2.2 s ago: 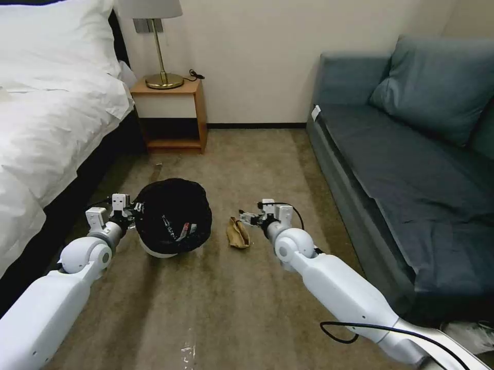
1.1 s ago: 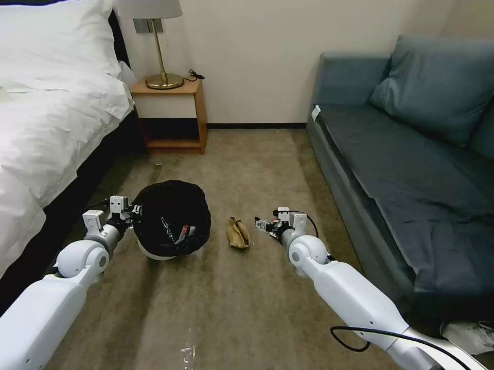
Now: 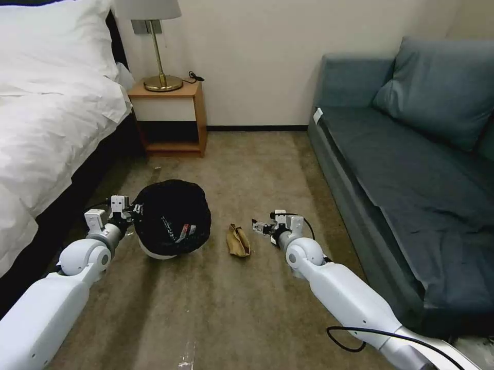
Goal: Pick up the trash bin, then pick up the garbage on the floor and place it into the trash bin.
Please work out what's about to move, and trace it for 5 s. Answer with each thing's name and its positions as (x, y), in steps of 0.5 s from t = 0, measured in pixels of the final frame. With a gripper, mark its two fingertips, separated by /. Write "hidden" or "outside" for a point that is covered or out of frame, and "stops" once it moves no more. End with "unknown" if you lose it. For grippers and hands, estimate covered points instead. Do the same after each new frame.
white trash bin with black liner: (172, 219) (173, 219) (171, 219) (171, 218) (171, 218) (172, 220) (174, 220) (174, 219) (176, 219) (179, 220) (182, 221)
brown paper bag: (238, 241) (238, 247) (238, 251) (238, 258) (238, 267) (238, 277) (238, 287) (238, 298) (238, 303) stops
red and white wrapper: (283, 237) (283, 242) (284, 247) (286, 255) (287, 263) (288, 272) (290, 282) (292, 292) (293, 296) stops
robot's left gripper: (143, 200)/(145, 200) (145, 200)/(146, 200) (144, 200)/(145, 200) (143, 200)/(144, 200) (143, 199)/(144, 199) (143, 200)/(145, 200) (145, 200)/(146, 200) (145, 200)/(147, 201) (143, 200)/(144, 200) (151, 198)/(152, 198) (155, 201)/(157, 201)
robot's right gripper: (277, 221)/(253, 220) (276, 222)/(253, 221) (275, 223)/(251, 222) (274, 224)/(251, 223) (275, 225)/(251, 225) (276, 227)/(252, 227) (276, 229)/(253, 229) (276, 231)/(253, 231) (295, 245)/(271, 247) (312, 274)/(286, 277) (309, 285)/(284, 288)

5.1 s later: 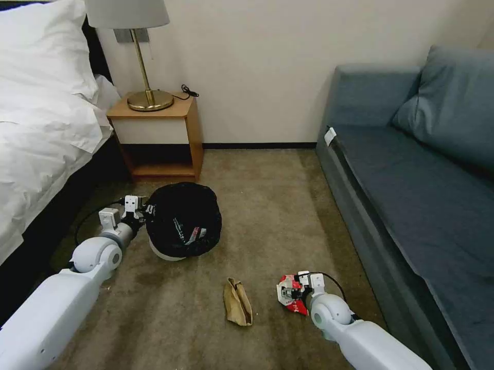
red and white wrapper: (293, 296) (293, 294) (293, 291) (280, 268) (263, 239) (244, 215) (216, 210) (188, 206) (188, 207) (190, 222) (184, 227)
robot's right gripper: (307, 285)/(282, 288) (304, 290)/(280, 293) (302, 291)/(286, 293) (295, 288)/(289, 288) (283, 244)/(281, 244) (242, 212)/(240, 212) (213, 194)/(211, 195) (191, 206)/(189, 207) (193, 206)/(185, 208) (201, 205)/(177, 211) (212, 199)/(185, 205)

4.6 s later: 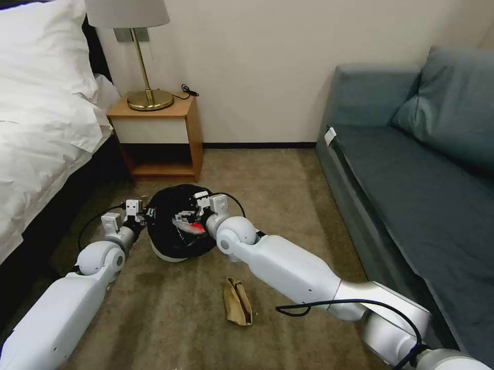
white trash bin with black liner: (182, 223) (180, 222) (177, 222) (175, 222) (175, 223) stops
red and white wrapper: (190, 225) (182, 228) (175, 231) (170, 233) (169, 235) (169, 236) stops
robot's left gripper: (156, 204)/(158, 204) (155, 204)/(156, 204) (150, 202)/(152, 202) (148, 203)/(149, 203) (145, 205)/(147, 205) (148, 206)/(149, 206) (147, 207)/(148, 207) (147, 208)/(148, 208) (145, 209)/(147, 209) stops
robot's right gripper: (202, 205)/(176, 211) (221, 198)/(194, 203) (259, 204)/(234, 207) (277, 239)/(253, 245) (272, 268)/(247, 276) (259, 287)/(235, 296) (249, 294)/(224, 304) (249, 296)/(224, 306) (242, 300)/(224, 307) (235, 305)/(231, 307) (239, 300)/(239, 300)

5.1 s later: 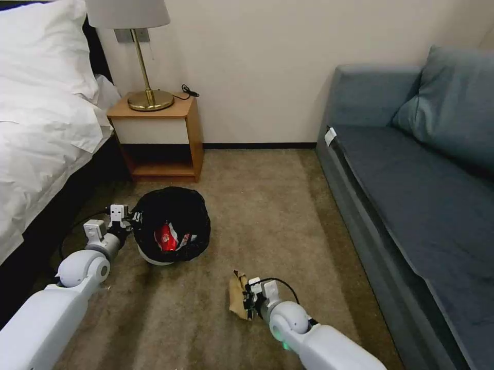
white trash bin with black liner: (171, 225) (173, 226) (178, 227) (181, 226) (181, 225) (181, 223) (177, 216) (168, 210) (160, 206) (161, 214) (162, 222)
brown paper bag: (241, 297) (260, 250) (219, 212) (187, 197) (176, 221) (174, 235) (166, 228) (158, 221) (152, 216) (153, 223) (154, 229)
red and white wrapper: (166, 237) (168, 237) (174, 238) (177, 238) (180, 237) (183, 234) (180, 227) (174, 218) (168, 213) (168, 220) (168, 228)
robot's left gripper: (143, 207)/(144, 207) (145, 208)/(146, 208) (154, 211)/(156, 211) (154, 209)/(155, 209) (153, 208)/(154, 208) (153, 209)/(154, 209) (150, 205)/(151, 205) (129, 196)/(130, 196) (131, 208)/(132, 207) (133, 219)/(134, 218) (129, 227)/(138, 220)
robot's right gripper: (241, 297)/(241, 297) (263, 251)/(263, 251) (229, 208)/(229, 208) (189, 190)/(189, 190) (182, 215)/(179, 216) (189, 213)/(170, 220) (208, 164)/(179, 163) (260, 146)/(237, 134) (276, 170)/(256, 158) (279, 177)/(259, 165) (279, 183)/(259, 172)

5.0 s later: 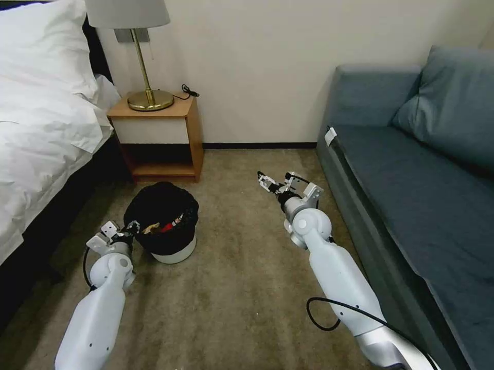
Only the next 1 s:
robot's left gripper: (129, 227)/(138, 220) (107, 228)/(128, 212) (98, 214)/(126, 202)

